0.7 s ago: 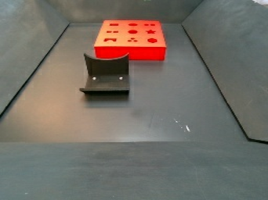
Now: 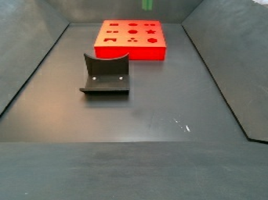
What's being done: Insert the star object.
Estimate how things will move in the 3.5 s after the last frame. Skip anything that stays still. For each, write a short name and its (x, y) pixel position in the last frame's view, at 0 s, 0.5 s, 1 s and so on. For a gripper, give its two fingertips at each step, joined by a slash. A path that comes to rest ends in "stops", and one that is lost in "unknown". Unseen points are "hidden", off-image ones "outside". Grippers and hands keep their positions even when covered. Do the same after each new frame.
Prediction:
green star peg: (147, 3) (148, 7) (150, 11) (151, 14) (153, 15) (153, 17) (153, 18) (152, 19)
robot gripper: outside outside outside outside (147, 3)/(160, 3) (147, 6)/(159, 6) (147, 9)/(159, 9) (146, 12)/(158, 12)

